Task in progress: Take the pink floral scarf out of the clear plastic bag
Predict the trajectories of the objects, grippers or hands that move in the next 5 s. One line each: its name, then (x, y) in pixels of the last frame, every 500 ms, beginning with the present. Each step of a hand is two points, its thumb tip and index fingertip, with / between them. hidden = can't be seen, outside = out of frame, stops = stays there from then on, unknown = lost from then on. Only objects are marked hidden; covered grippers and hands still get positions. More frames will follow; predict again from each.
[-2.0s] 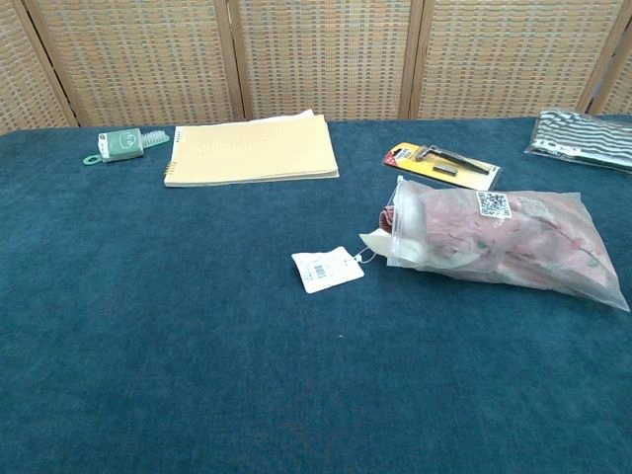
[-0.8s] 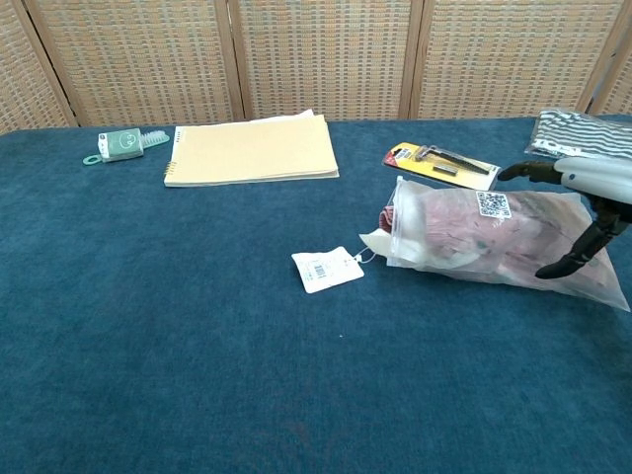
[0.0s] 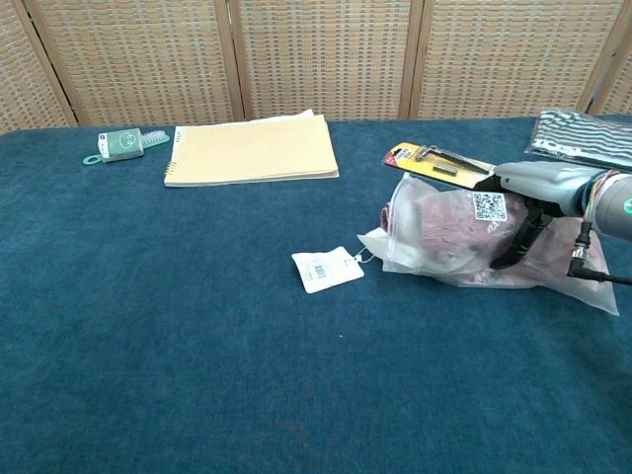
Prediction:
pink floral scarf: (494, 239) (468, 222) (385, 183) (348, 185) (336, 192) (317, 200) (307, 204) (309, 204) (312, 204) (316, 205) (319, 202)
clear plastic bag with QR code: (495, 240) (466, 223) (381, 183) (343, 185) (330, 192) (311, 200) (301, 204) (304, 203) (309, 204) (317, 205) (324, 203)
left robot hand: outside outside (20, 155)/(32, 52) (170, 167)/(206, 111) (196, 165)/(233, 109) (201, 185)/(255, 125) (203, 196)/(259, 145) (208, 191)/(254, 151) (210, 187)/(250, 151) (212, 183)/(247, 146) (215, 176)/(248, 141)
right robot hand: (491, 266)/(468, 195) (452, 242)/(434, 173) (380, 209)/(363, 133) (344, 211)/(328, 138) (332, 216)/(314, 142) (314, 225)/(296, 150) (305, 230)/(287, 155) (308, 228)/(291, 154) (311, 229)/(296, 154) (318, 229)/(302, 157) (324, 228)/(308, 155)

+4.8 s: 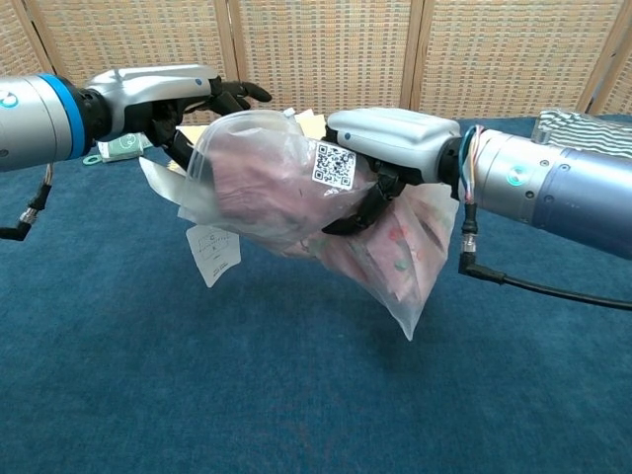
pink floral scarf: (318, 205) (321, 198) (321, 221) (321, 228) (321, 224) (321, 223) (321, 226) stops
clear plastic bag with QR code: (322, 206) (326, 198) (329, 224) (330, 233) stops
left robot hand: (214, 180)/(247, 145) (217, 170)/(251, 135) (229, 190)/(259, 160) (237, 190)/(263, 160) (240, 178)/(267, 149) (242, 175)/(270, 146) (241, 180)/(269, 150) (242, 182)/(270, 152) stops
right robot hand: (322, 231)/(306, 159) (327, 222)/(310, 150) (407, 243)/(359, 162) (515, 252)/(436, 166) (561, 287)/(462, 230) (507, 311)/(407, 289) (469, 311)/(380, 295) (447, 314)/(363, 298) (429, 316)/(349, 298) (419, 313)/(344, 293) (414, 314)/(342, 296)

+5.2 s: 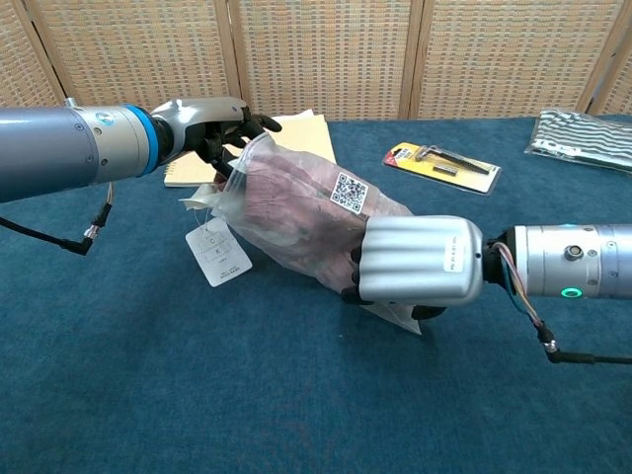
pink floral scarf: (320, 229) (317, 230) (315, 230) (311, 227) (305, 219) (282, 179) (224, 131) (191, 143) (197, 188) (179, 194) (179, 215)
clear plastic bag with QR code: (325, 233) (318, 231) (314, 230) (310, 227) (310, 221) (329, 199) (405, 175) (474, 175) (523, 182) (548, 180) (557, 187)
left robot hand: (241, 183)/(268, 156) (239, 183)/(268, 158) (236, 181)/(264, 156) (232, 175)/(260, 150) (222, 164)/(250, 139) (172, 115)/(201, 86) (41, 36)/(67, 5) outside outside outside outside
right robot hand: (412, 314)/(342, 296) (390, 313)/(337, 300) (377, 312)/(336, 301) (375, 311)/(334, 299) (384, 303)/(342, 291) (443, 258)/(401, 248) (524, 203)/(482, 192) (590, 176)/(542, 163) (627, 165)/(592, 152) (630, 158)/(629, 146) outside

